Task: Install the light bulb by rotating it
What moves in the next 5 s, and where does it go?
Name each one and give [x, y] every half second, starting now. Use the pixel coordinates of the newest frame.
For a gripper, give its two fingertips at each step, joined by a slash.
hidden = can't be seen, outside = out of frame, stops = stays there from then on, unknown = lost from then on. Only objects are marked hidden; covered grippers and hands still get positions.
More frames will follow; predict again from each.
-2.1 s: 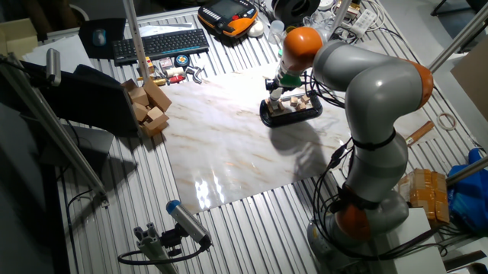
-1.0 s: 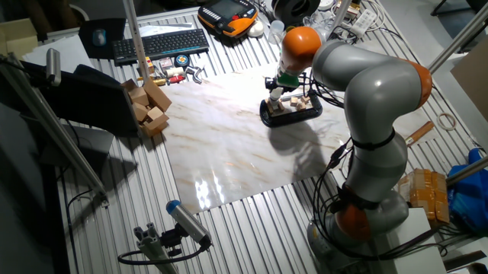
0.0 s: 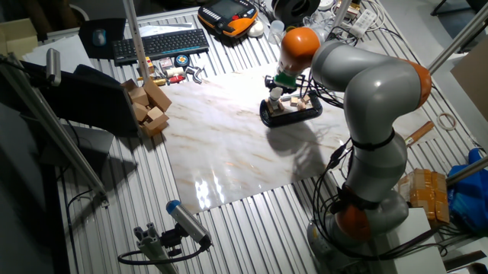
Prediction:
gripper: [270, 91]/[280, 94] [271, 91]/[280, 94] [271, 90]/[280, 94] [271, 90]/[280, 94] [270, 90]/[280, 95] [269, 89]/[282, 95] [272, 85]/[286, 90] [272, 84]/[287, 86] [273, 84]/[288, 84] stops

